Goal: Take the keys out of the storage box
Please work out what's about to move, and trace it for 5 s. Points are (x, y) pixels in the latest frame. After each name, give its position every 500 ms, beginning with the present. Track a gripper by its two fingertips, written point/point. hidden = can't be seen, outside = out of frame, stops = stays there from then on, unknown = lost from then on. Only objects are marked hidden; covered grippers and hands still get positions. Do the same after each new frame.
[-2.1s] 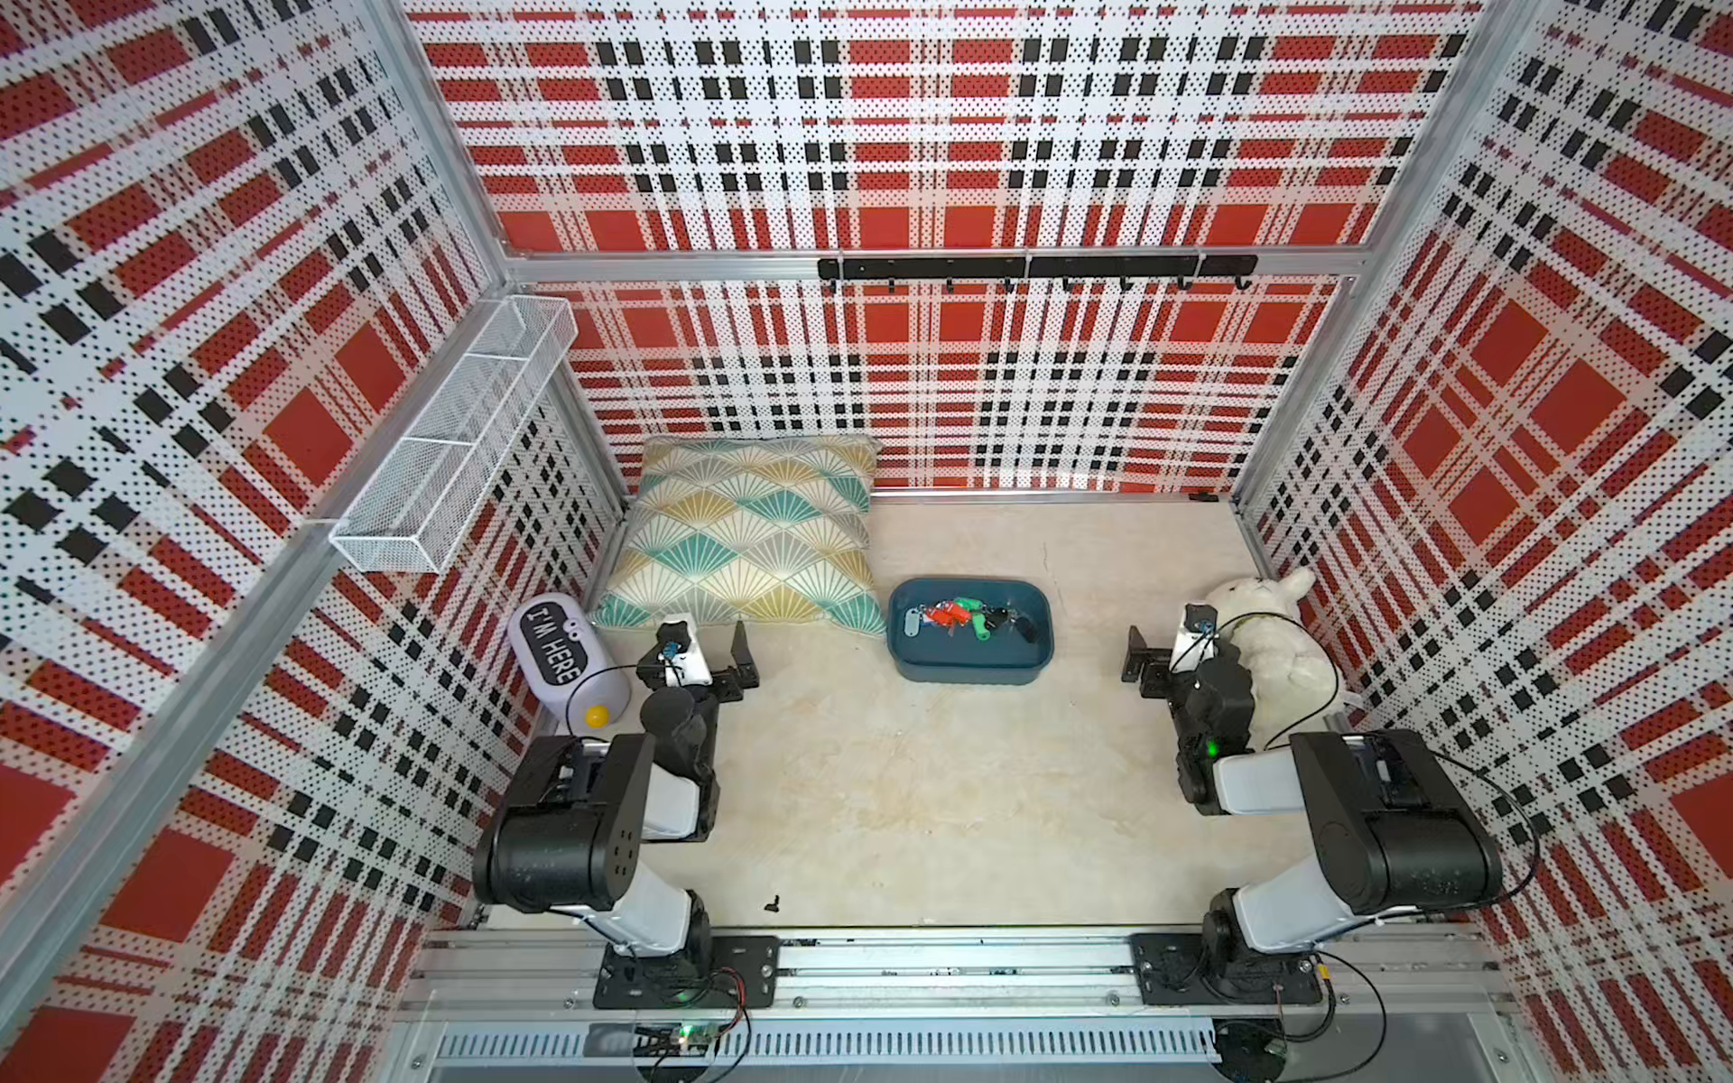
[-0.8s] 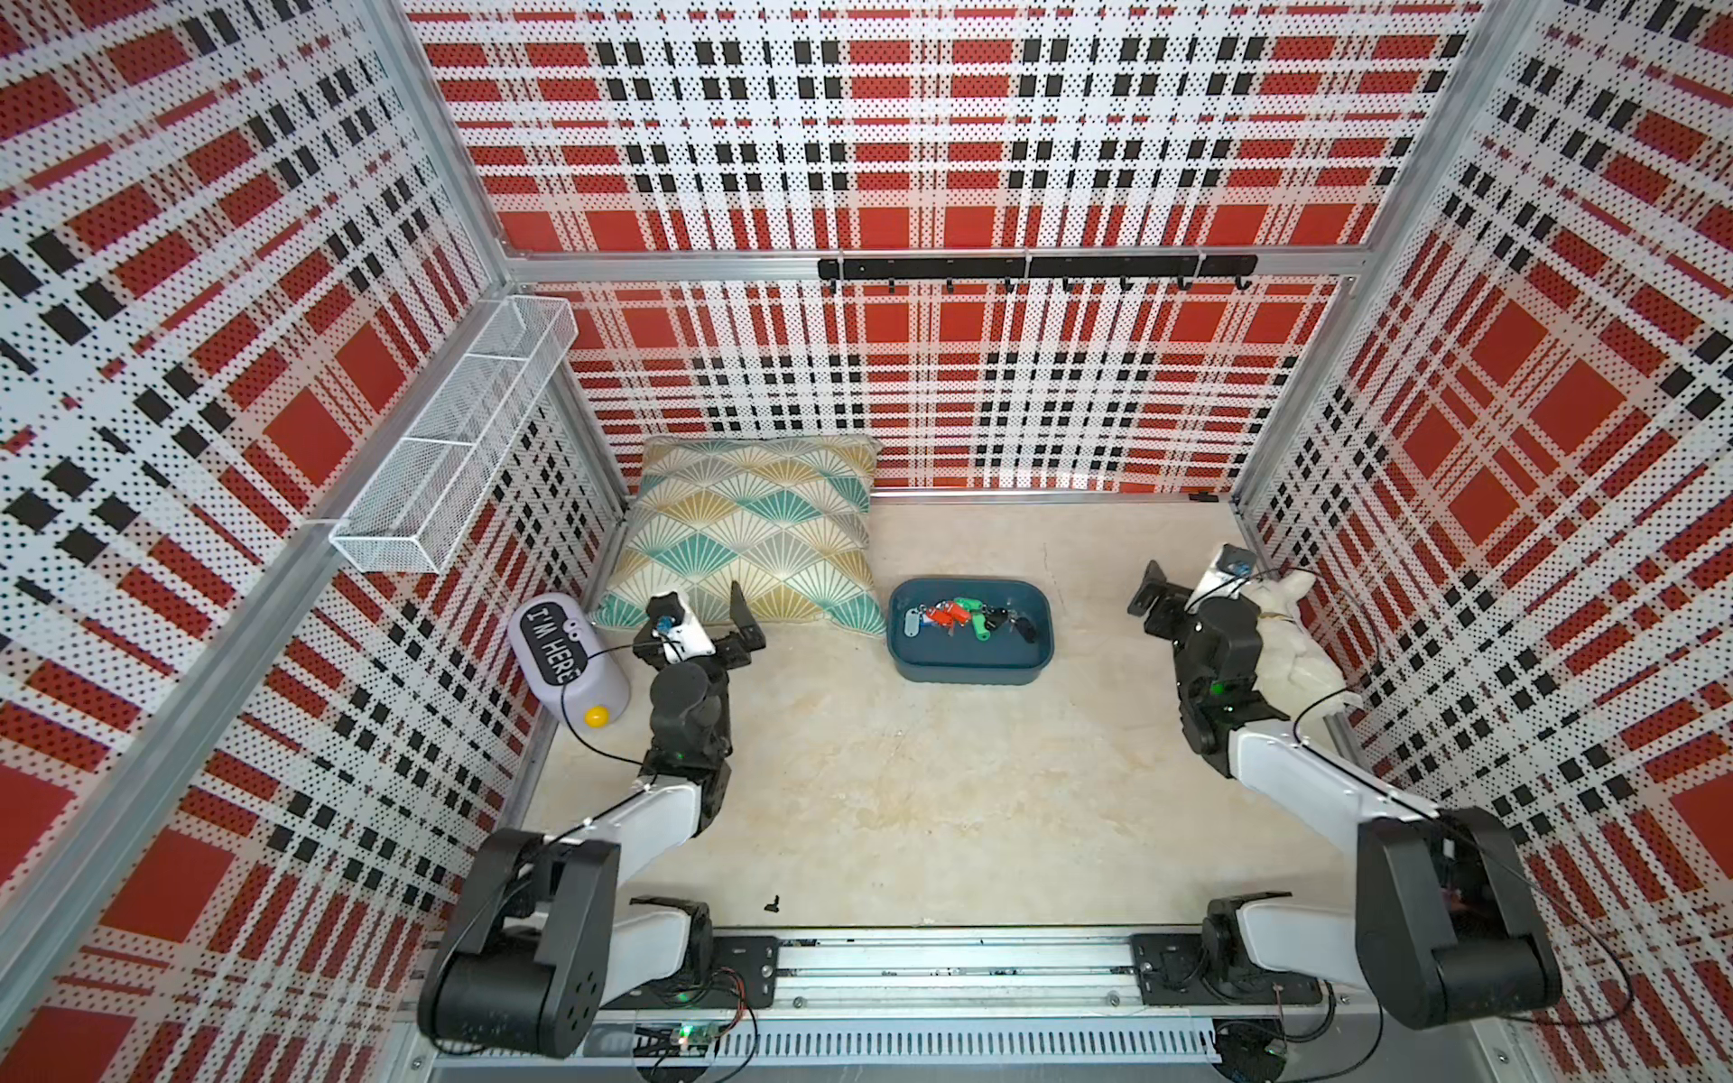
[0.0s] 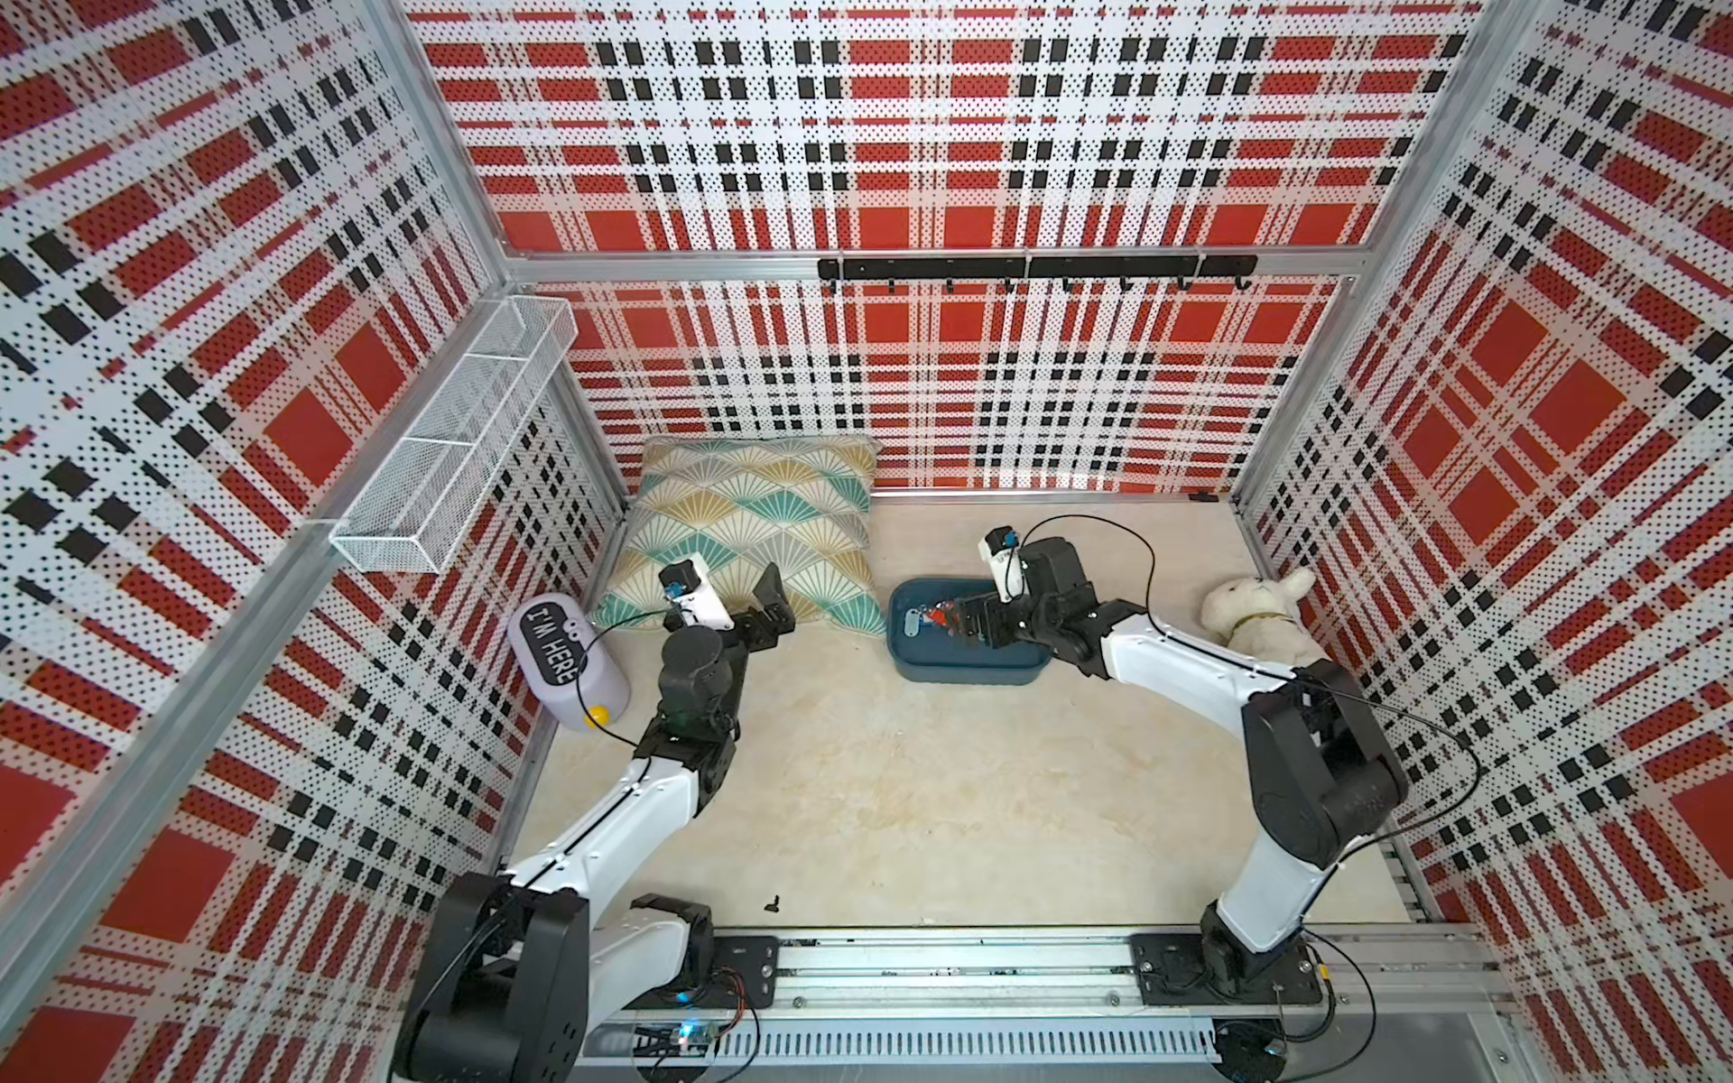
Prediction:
key with red tag: (956, 615) (956, 615) (956, 615) hidden hidden hidden hidden (1036, 671) (1029, 722) stops
robot's left gripper: (711, 585)/(776, 569) (711, 589)/(777, 575) (713, 590)/(780, 577) (714, 591)/(782, 579) (715, 591)/(782, 579) (719, 591)/(786, 580) (769, 576)/(836, 575) (831, 578)/(897, 585) (847, 578)/(913, 585) (897, 570)/(956, 577) (966, 590)/(1001, 597)
robot's right gripper: (947, 616)/(998, 601) (948, 610)/(983, 602) (944, 612)/(976, 605) (947, 612)/(964, 609) (955, 604)/(959, 603) (954, 576)/(957, 575) (982, 568)/(986, 567) (1032, 694)/(1036, 694) (1020, 714)/(1024, 714) (1016, 693)/(1057, 695) (1065, 627)/(1130, 633)

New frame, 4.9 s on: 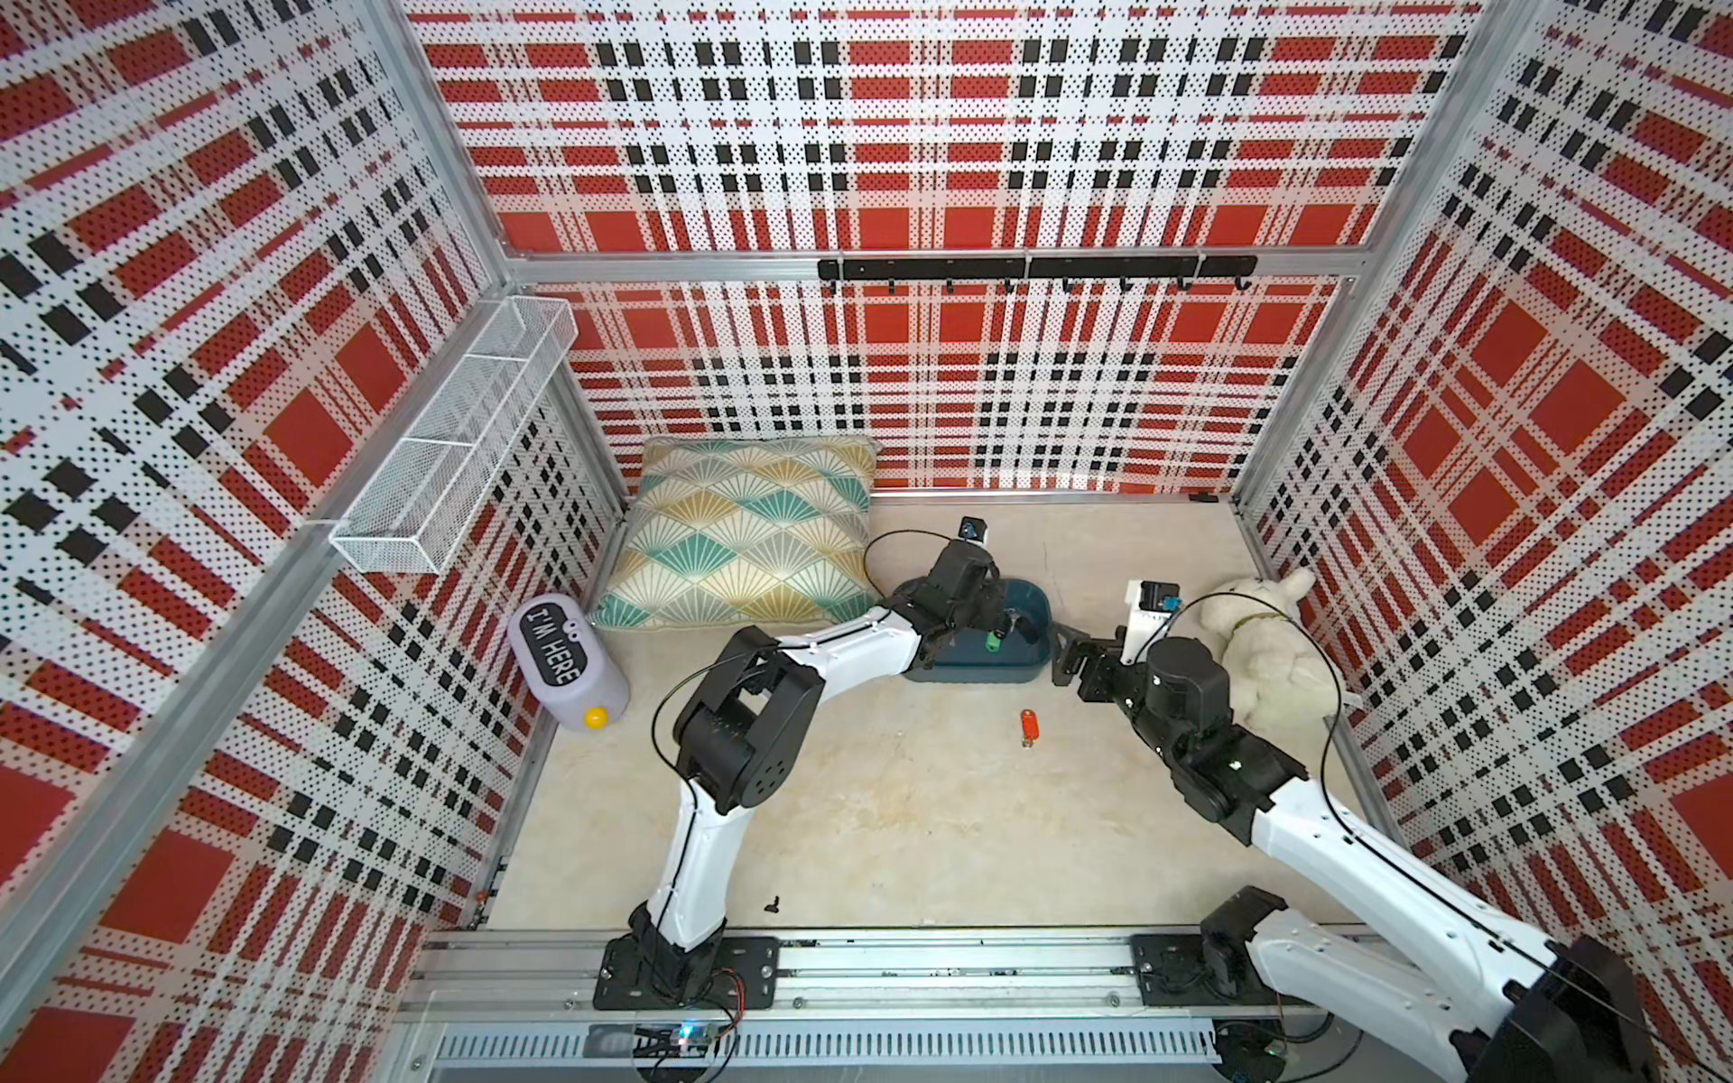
robot's left gripper: (961, 581)/(1001, 589) (961, 606)/(989, 611) (970, 612)/(984, 614) (979, 608)/(980, 608) (973, 598)/(974, 598) (973, 605)/(974, 605) (996, 733)/(997, 734) (971, 728)/(972, 728) (965, 715)/(986, 718) (882, 600)/(942, 600) (818, 578)/(877, 574)
robot's right gripper: (1053, 627)/(1117, 631) (1071, 632)/(1138, 640) (1073, 632)/(1140, 640) (1074, 634)/(1140, 642) (1074, 635)/(1140, 643) (1071, 636)/(1137, 643) (1067, 642)/(1132, 649) (1071, 644)/(1137, 651) (1069, 649)/(1135, 655) (1003, 613)/(1055, 615) (984, 591)/(1016, 597)

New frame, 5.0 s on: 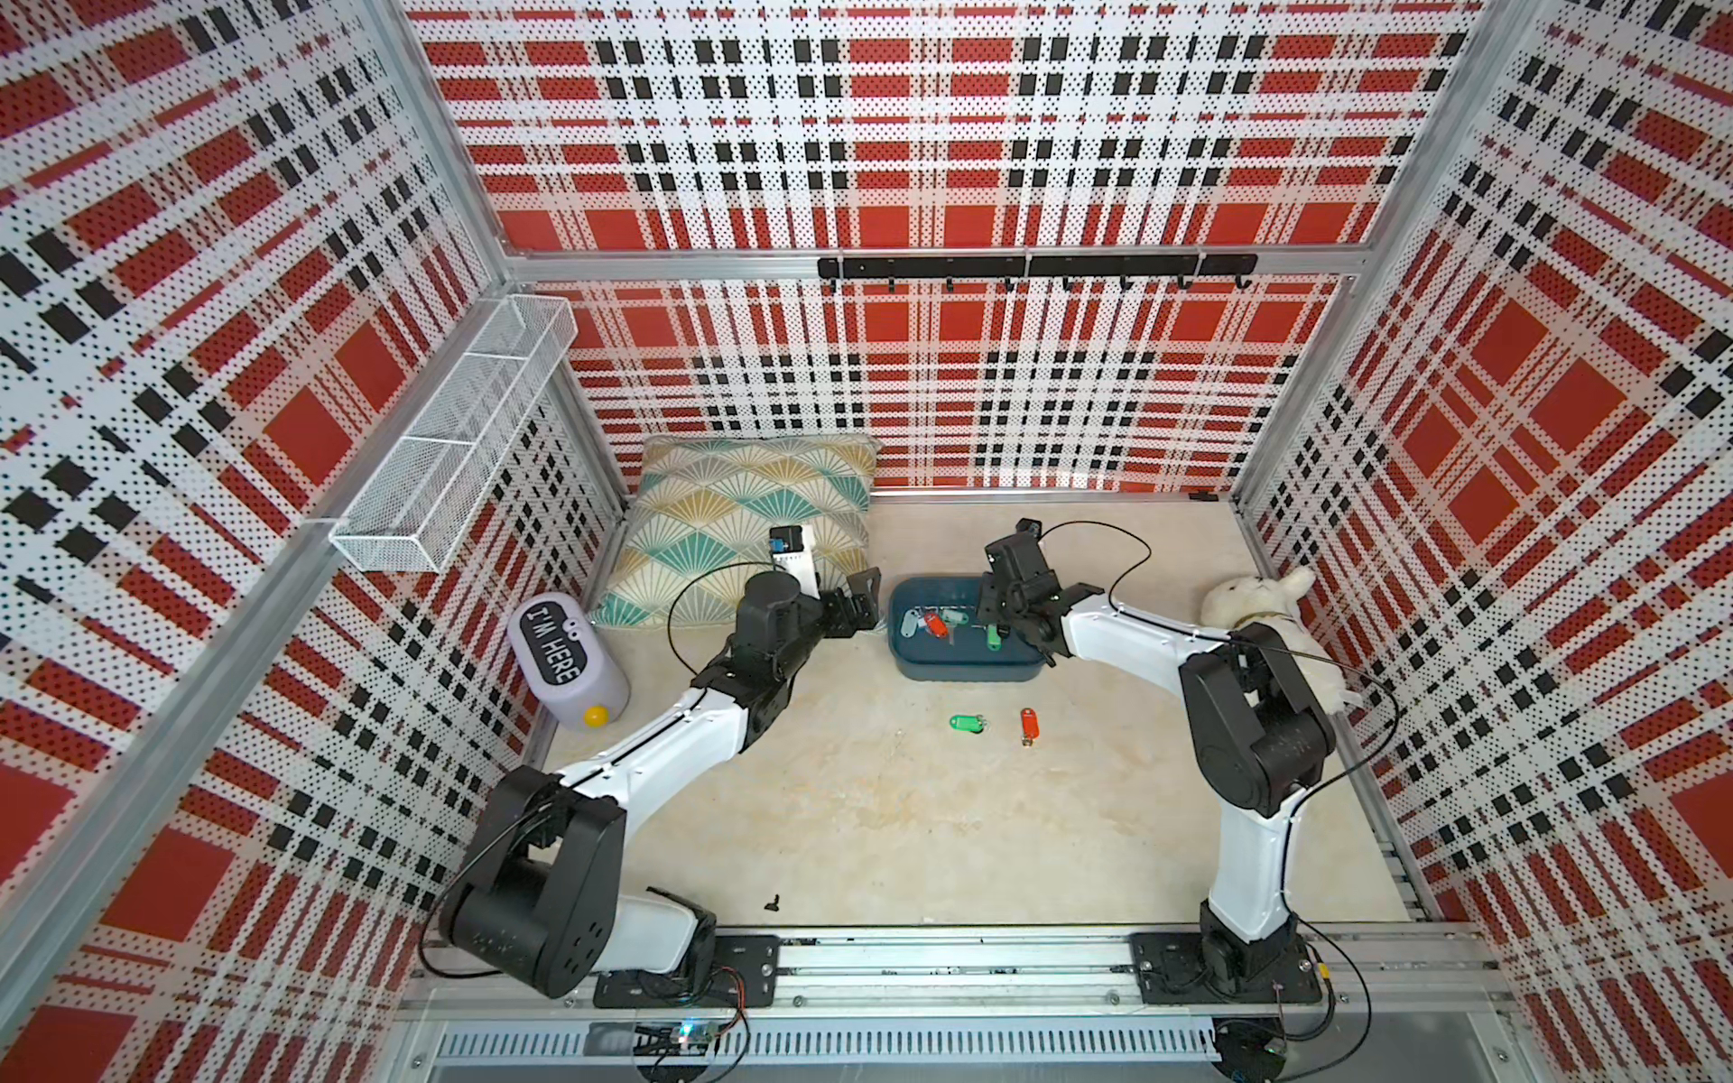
key with black tag: (1002, 623) hidden hidden hidden hidden hidden (1018, 745) (1028, 767) (1040, 787) stops
robot's left gripper: (818, 578)/(877, 574) (812, 580)/(871, 578) (811, 578)/(870, 576) (810, 578)/(869, 576) (811, 578)/(870, 577) (817, 578)/(876, 578) (865, 589)/(925, 597) (909, 610)/(971, 626) (919, 617)/(982, 632) (928, 610)/(991, 624) (962, 596)/(1020, 607)
robot's right gripper: (984, 591)/(1016, 597) (991, 592)/(1013, 598) (998, 604)/(1013, 608) (1006, 603)/(1009, 604) (1006, 568)/(1009, 569) (998, 574)/(1001, 574) (1009, 651)/(1012, 650) (1039, 769)/(1042, 769) (1045, 784)/(1048, 784) (1025, 787)/(1062, 788) (1088, 641)/(1160, 657)

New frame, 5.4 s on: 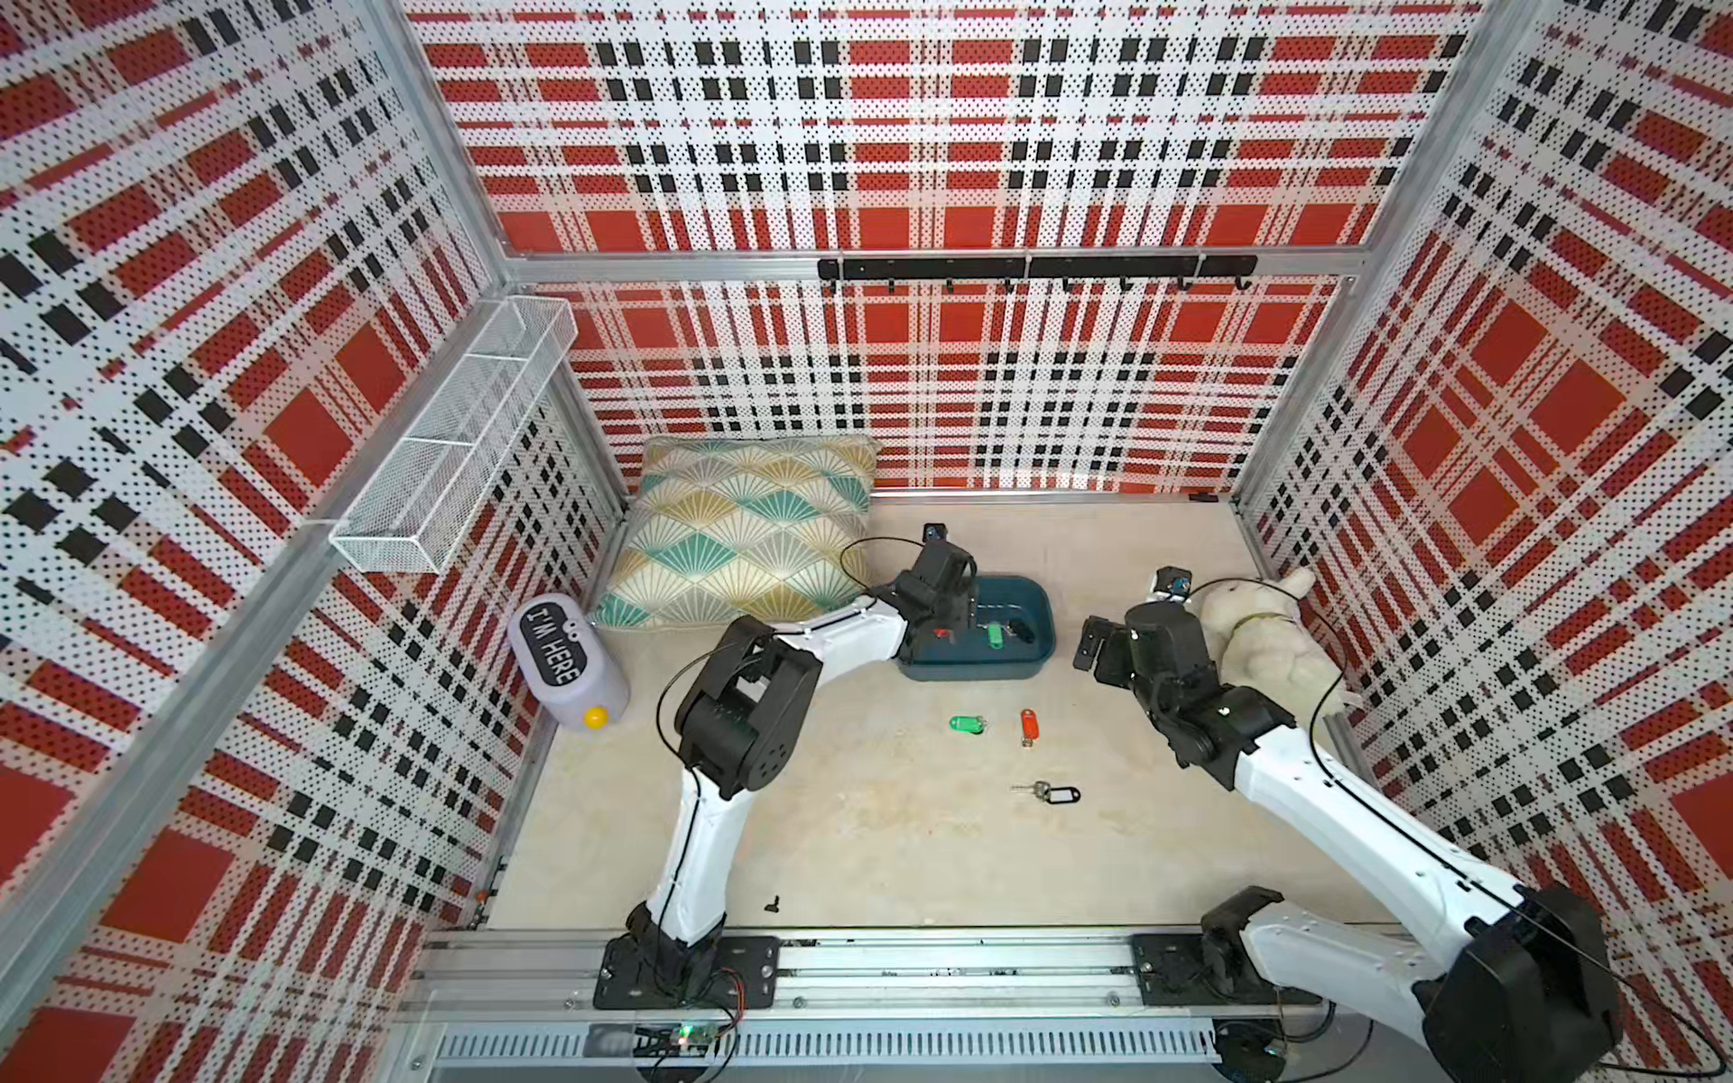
robot's left gripper: (928, 598)/(973, 600) (938, 605)/(966, 605) (941, 604)/(959, 604) (944, 603)/(953, 603) (948, 603)/(950, 603) (950, 602)/(951, 602) (958, 584)/(959, 584) (918, 666)/(920, 666) (910, 719)/(912, 719) (908, 716)/(916, 716) (854, 666)/(912, 659)
robot's right gripper: (1086, 625)/(1155, 642) (1081, 621)/(1149, 635) (1079, 620)/(1147, 635) (1081, 618)/(1149, 633) (1081, 622)/(1148, 638) (1081, 622)/(1147, 638) (1076, 623)/(1141, 637) (1066, 631)/(1129, 643) (1059, 637)/(1123, 646) (1061, 642)/(1125, 652) (1019, 626)/(1081, 626)

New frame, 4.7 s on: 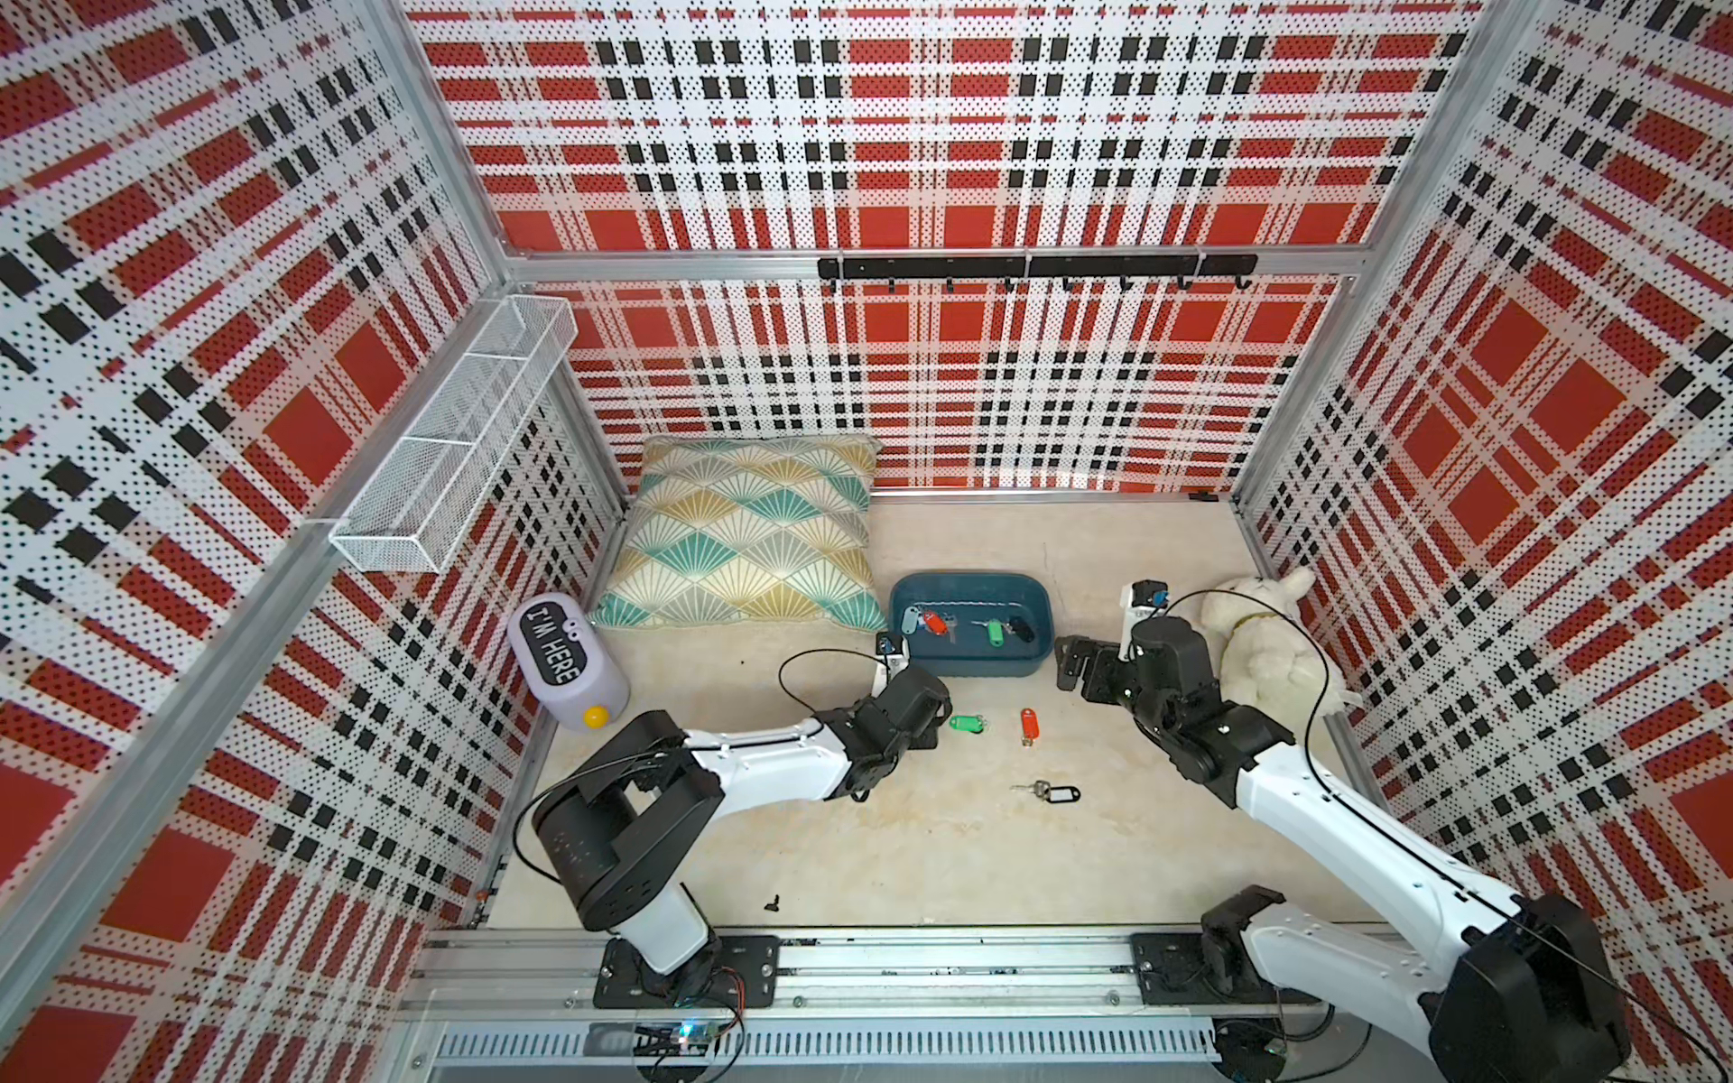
key with blue tag: (923, 615) (923, 615) (923, 615) (923, 615) (923, 615) hidden hidden (986, 768) (1032, 822) (1044, 834) (1053, 847)
robot's left gripper: (897, 705)/(922, 704) (829, 615)/(890, 603) (837, 600)/(893, 598) (836, 597)/(890, 596) (836, 597)/(890, 596) (835, 596)/(889, 595) (849, 595)/(904, 596) (869, 598)/(927, 602) (873, 610)/(931, 616) (879, 615)/(938, 623) (886, 613)/(945, 620)
robot's right gripper: (1058, 644)/(1122, 653) (975, 614)/(1027, 609) (923, 602)/(955, 597) (931, 611)/(957, 607) (937, 612)/(941, 611) (943, 592)/(945, 591) (980, 601)/(982, 600) (1000, 755)/(1003, 754) (1034, 817)/(1037, 817) (1063, 840)/(1067, 840) (1058, 839)/(1090, 837)

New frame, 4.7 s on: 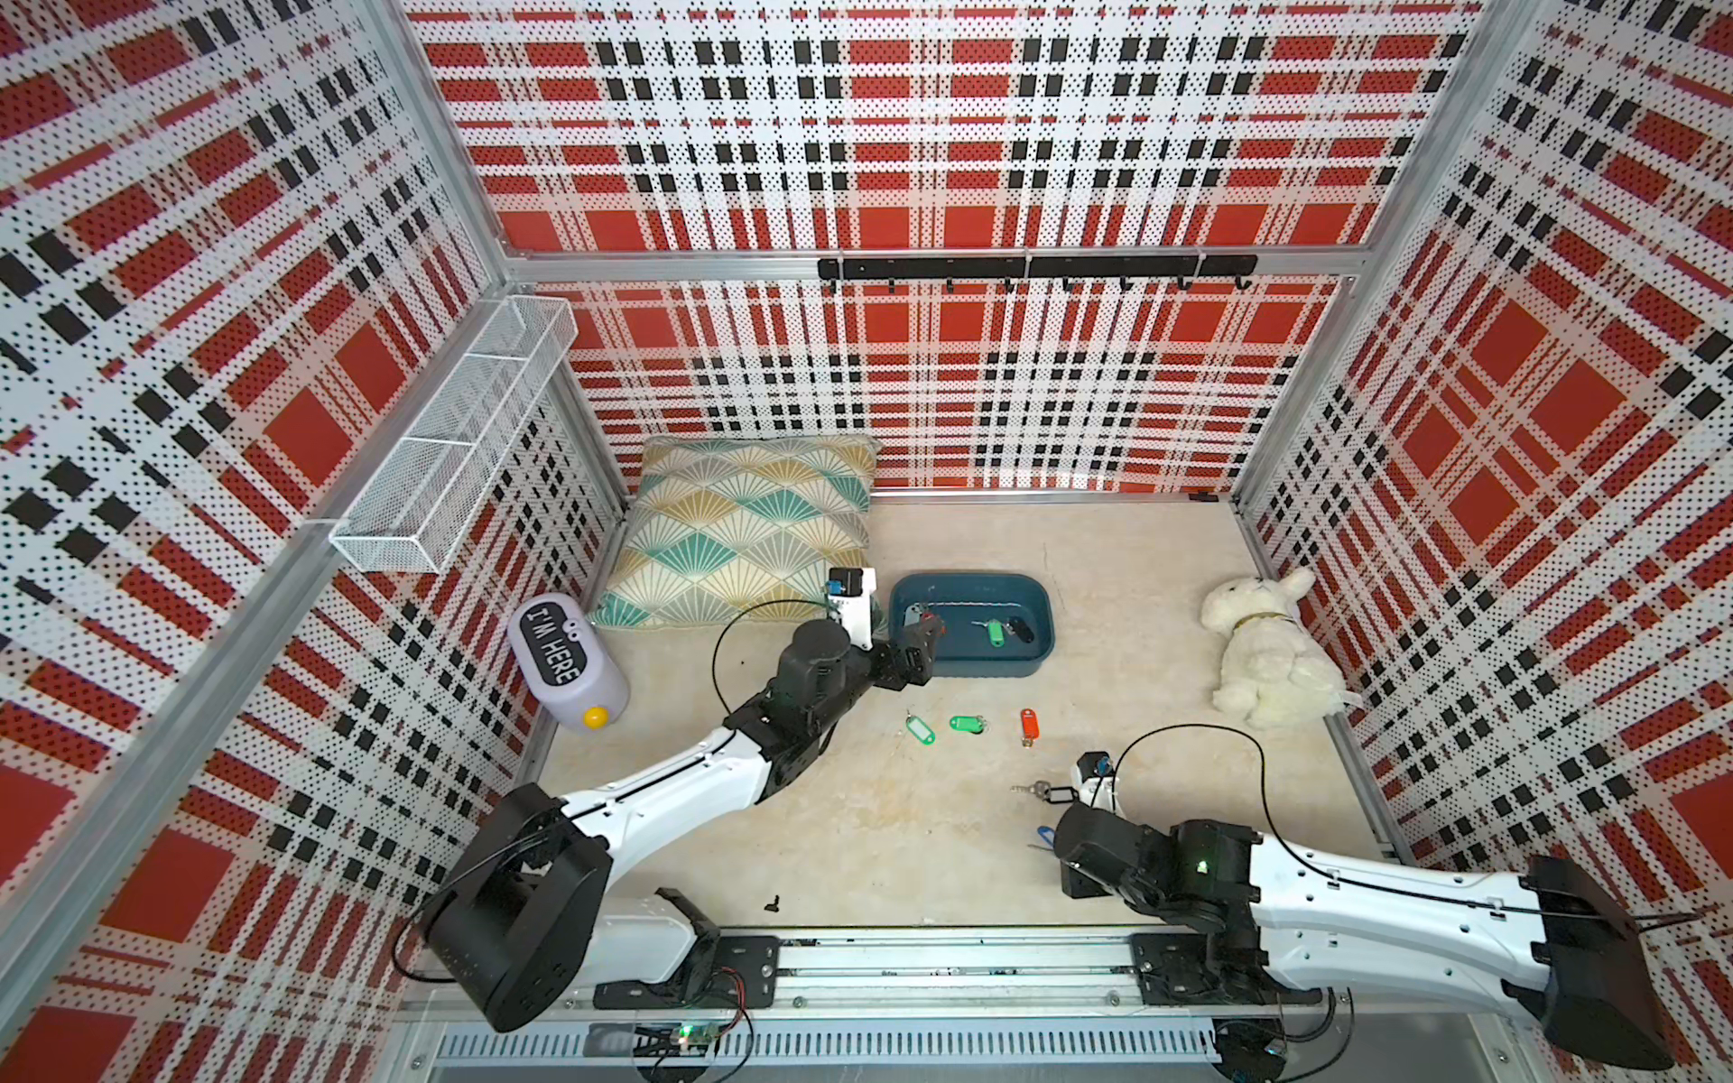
robot's left gripper: (881, 616)/(940, 624) (889, 600)/(952, 604) (916, 599)/(973, 603) (915, 593)/(960, 594) (917, 609)/(954, 609) (920, 603)/(944, 601) (939, 598)/(949, 598) (948, 596)/(949, 596) (953, 577)/(954, 577) (959, 565)/(960, 565) (939, 557)/(940, 557)
robot's right gripper: (1067, 848)/(1070, 848) (1040, 793)/(1109, 790) (1098, 643)/(1173, 660) (1068, 616)/(1137, 623) (1070, 616)/(1137, 622) (1068, 615)/(1135, 622) (1067, 616)/(1134, 622) (1067, 616)/(1133, 622) (1065, 613)/(1131, 619) (1064, 605)/(1130, 613) (1074, 615)/(1139, 623)

